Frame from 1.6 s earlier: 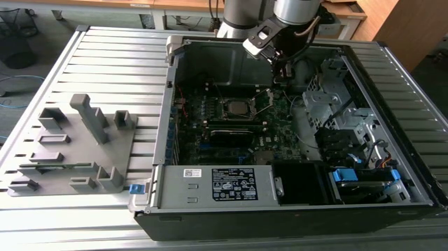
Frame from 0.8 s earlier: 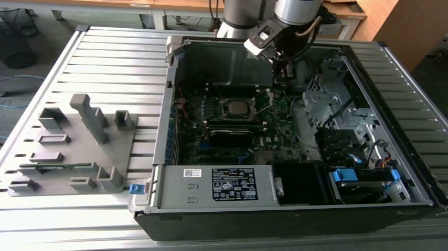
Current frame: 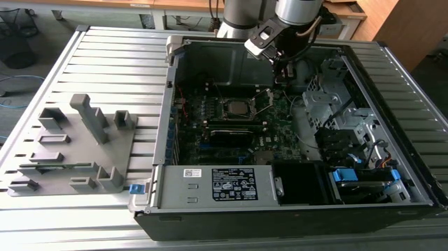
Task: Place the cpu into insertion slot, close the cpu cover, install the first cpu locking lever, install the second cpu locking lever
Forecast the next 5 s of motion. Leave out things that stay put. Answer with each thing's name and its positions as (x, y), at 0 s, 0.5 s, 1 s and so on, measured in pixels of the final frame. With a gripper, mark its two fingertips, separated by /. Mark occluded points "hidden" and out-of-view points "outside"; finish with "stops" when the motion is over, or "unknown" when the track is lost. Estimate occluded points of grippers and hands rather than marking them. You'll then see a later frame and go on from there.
gripper: (274, 95)/(274, 95) (274, 95)/(274, 95) (276, 95)/(276, 95) (277, 96)/(277, 96) (277, 98)/(277, 98) (278, 100)/(278, 99) (278, 102)/(278, 102) (277, 104)/(277, 104) (276, 104)/(276, 104) (271, 104)/(271, 104) (264, 105)/(264, 105)

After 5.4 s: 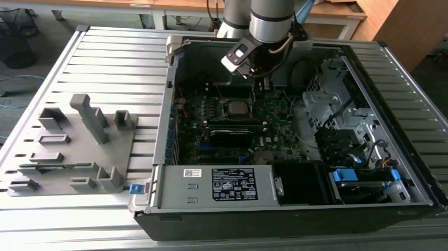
metal CPU socket cover: (253, 99) (249, 101) (245, 103) (242, 105) (238, 107) stops
gripper: (258, 105)/(258, 105) (253, 106)/(253, 105) (252, 106)/(252, 105) (252, 106)/(252, 106) (252, 106)/(252, 106) (251, 106)/(251, 106) (248, 106)/(248, 106) stops

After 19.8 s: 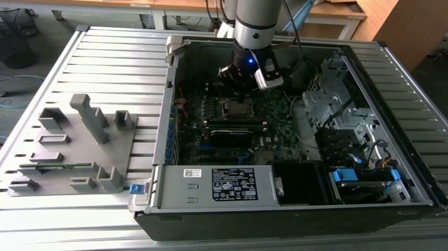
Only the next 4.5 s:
gripper: (240, 107)/(240, 107) (240, 109)/(240, 109) (240, 109)/(240, 109) (238, 110)/(238, 110) (234, 110)/(234, 110) (231, 110)/(230, 110) stops

